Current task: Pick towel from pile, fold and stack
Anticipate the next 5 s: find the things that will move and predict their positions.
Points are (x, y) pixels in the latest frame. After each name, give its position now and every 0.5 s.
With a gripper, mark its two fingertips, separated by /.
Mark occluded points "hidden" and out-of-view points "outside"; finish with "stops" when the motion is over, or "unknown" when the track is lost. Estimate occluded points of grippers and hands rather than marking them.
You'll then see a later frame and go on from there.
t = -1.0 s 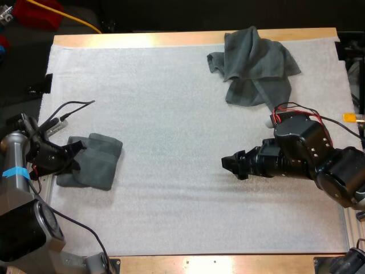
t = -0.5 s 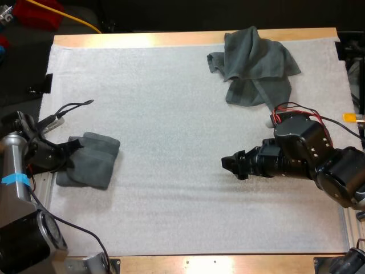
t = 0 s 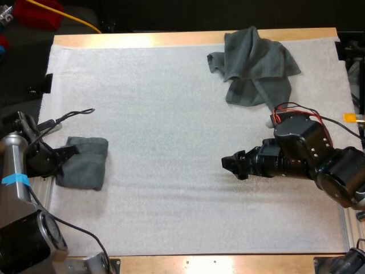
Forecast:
robot's left gripper: (58, 163)/(59, 163) (49, 169)/(67, 157) (54, 148)/(74, 132) (67, 127)/(92, 120) (71, 132)/(95, 125) (76, 138)/(99, 131) (76, 137)/(99, 131) (66, 135)/(92, 129) (70, 169)/(96, 162) (74, 172)/(99, 166) (76, 163)/(101, 156)
robot's right gripper: (223, 163)/(249, 146) (223, 163)/(249, 146) (223, 163)/(249, 146) (223, 163)/(249, 146) (216, 154)/(241, 136) stops

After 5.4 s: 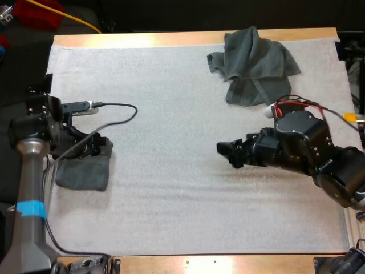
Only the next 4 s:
robot's left gripper: (78, 143)/(104, 135) (82, 139)/(108, 133) (85, 137)/(113, 133) (65, 138)/(99, 137) (43, 166)/(81, 166) (54, 211)/(89, 211) (62, 225)/(96, 226) (78, 218)/(109, 219) (77, 211)/(108, 213)
robot's right gripper: (218, 148)/(244, 130) (268, 129)/(300, 116) (344, 117)/outside (359, 132)/outside outside outside (357, 210)/outside (348, 192)/outside (339, 190)/outside

